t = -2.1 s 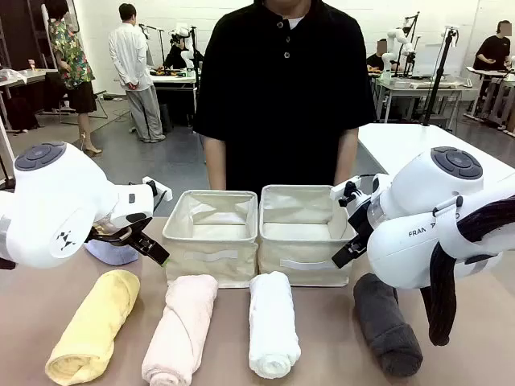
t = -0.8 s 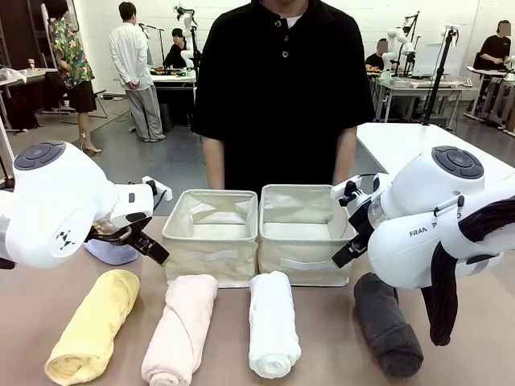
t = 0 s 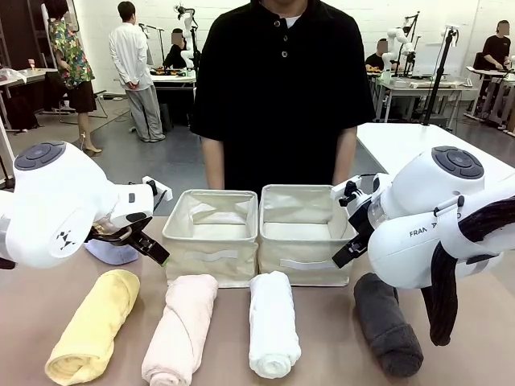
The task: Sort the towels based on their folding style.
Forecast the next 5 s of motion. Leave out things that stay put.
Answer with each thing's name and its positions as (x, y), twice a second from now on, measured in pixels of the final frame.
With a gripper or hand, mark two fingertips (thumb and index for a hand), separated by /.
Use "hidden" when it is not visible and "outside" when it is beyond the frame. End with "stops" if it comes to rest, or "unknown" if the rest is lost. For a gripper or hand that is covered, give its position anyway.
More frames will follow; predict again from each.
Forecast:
yellow rolled towel: (94, 327) (94, 327) (94, 327) (94, 327) (94, 327) (94, 327) (94, 327) (94, 327) (94, 327) (93, 327) (107, 293)
hand on the left: outside outside outside outside outside outside outside outside (158, 248)/(124, 265) (126, 315)/(64, 334) (133, 284)/(75, 301)
robot's left gripper: (165, 262)/(139, 245) (136, 200)/(110, 177) (120, 116)/(87, 90) (122, 119)/(91, 95) (61, 121)/(66, 119) outside outside outside stops
robot's right gripper: (363, 247)/(336, 265) (388, 175)/(354, 195) (434, 88)/(386, 109) (431, 105)/(385, 124) (472, 125)/(469, 116) outside outside outside stops

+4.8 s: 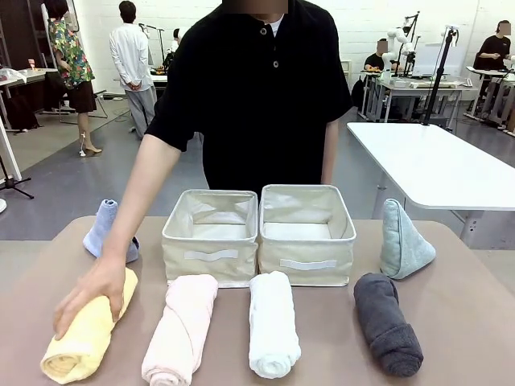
yellow rolled towel: (90, 326) (132, 243) (255, 198) (295, 209) (298, 221) stops
hand on the left: (115, 320)/(59, 339) (161, 229)/(100, 244) (259, 187)/(266, 199) (302, 201)/(321, 217) (307, 195)/(321, 207) outside outside outside outside outside outside
robot's left gripper: outside outside outside (52, 158)/(24, 150) (110, 180)/(73, 178) (114, 180)/(76, 177) (122, 194)/(84, 192) (131, 206)/(92, 204) (130, 213)/(92, 213) (115, 218)/(113, 218) (114, 218)/(113, 218)

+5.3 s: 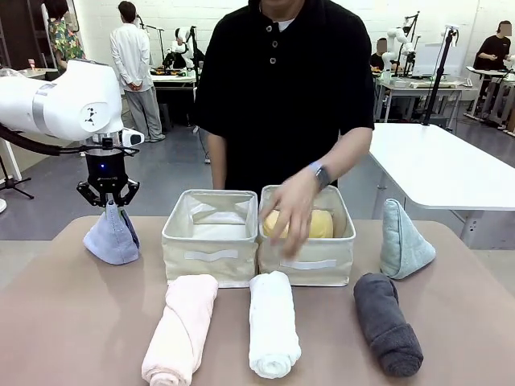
white rolled towel: (273, 325) (274, 326) (281, 273) (292, 231) (303, 221) (304, 235) stops
blue triangle-folded towel: (111, 236) (66, 180) (34, 142) (59, 136) (101, 132) (172, 148) (189, 161) (194, 181) (200, 195) (207, 214) (209, 234)
hand on the right: (261, 218)/(272, 242) (252, 291)/(271, 330) (273, 246)/(289, 274) (287, 211)/(300, 229) (291, 216)/(299, 232) (281, 227)/(292, 239) (304, 209)/(292, 229) (307, 181)/(311, 194) outside outside outside
robot's left gripper: (116, 218)/(109, 218) (65, 161)/(58, 160) (20, 107)/(12, 106) (20, 110)/(12, 110) (80, 99)/(78, 97) (155, 117)/(158, 115) (163, 121)/(167, 119) (179, 147)/(183, 145) (184, 163)/(188, 160) (191, 180)/(194, 177) (194, 219)/(200, 216)

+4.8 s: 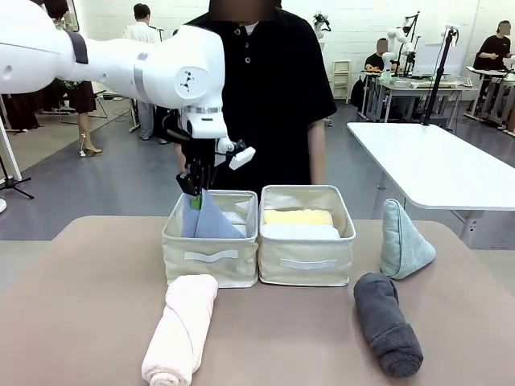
pink rolled towel: (181, 331) (181, 331) (181, 331) (181, 331) (181, 331) (181, 332) (179, 333) (261, 228) (296, 218) (306, 240) (304, 254)
blue triangle-folded towel: (211, 230) (206, 241) (198, 236) stops
hand on the left: outside outside outside outside (253, 176)/(247, 191) (229, 262)/(191, 281) (207, 313)/(156, 336) (250, 205)/(248, 227) (286, 197)/(299, 214) (300, 222)/(315, 234) (280, 227)/(290, 238)
robot's left gripper: (197, 205)/(200, 202) (182, 224)/(204, 212) (184, 225)/(202, 215) (179, 217)/(202, 204) (72, 134)/(108, 126) (38, 135)/(70, 126) (40, 128)/(73, 119) (40, 127)/(73, 118) outside/(11, 54) outside outside

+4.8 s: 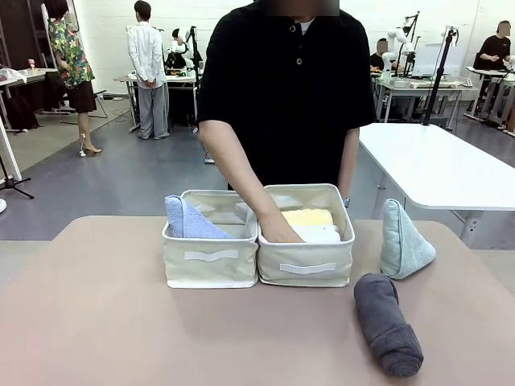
dark gray rolled towel: (387, 324) (387, 324) (387, 324) (387, 324) (381, 315) (365, 291) (349, 267) (333, 244) (318, 220) (302, 196) (299, 197)
hand on the left: (294, 239)/(308, 250) (260, 209)/(262, 220) (240, 191)/(235, 203) outside outside outside outside outside outside outside outside
robot's right gripper: outside outside outside (510, 151)/(471, 152) (484, 172)/(447, 174) (484, 170)/(446, 174) (501, 161)/(464, 189) outside/(492, 188) outside/(492, 188) outside outside/(493, 195)

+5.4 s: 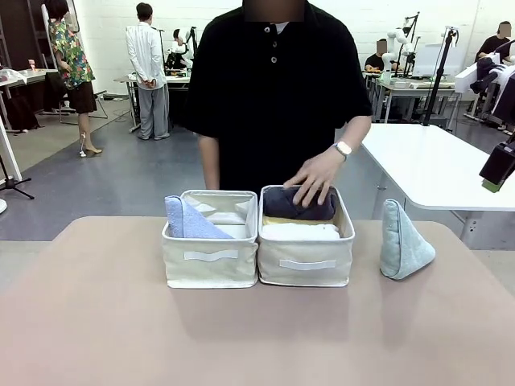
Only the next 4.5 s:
green triangle-folded towel: (404, 243) (404, 243) (404, 243) (404, 243) (404, 243) (404, 243) (404, 243) (404, 243) (404, 240) (400, 228)
robot's right gripper: outside/(491, 187) (469, 170)/(426, 186) (435, 185)/(390, 194) (433, 186)/(388, 193) (416, 201)/(374, 192) (412, 211)/(374, 201) (411, 221)/(383, 214) (404, 226)/(385, 221) (399, 225)/(392, 224) (413, 198)/(404, 197)

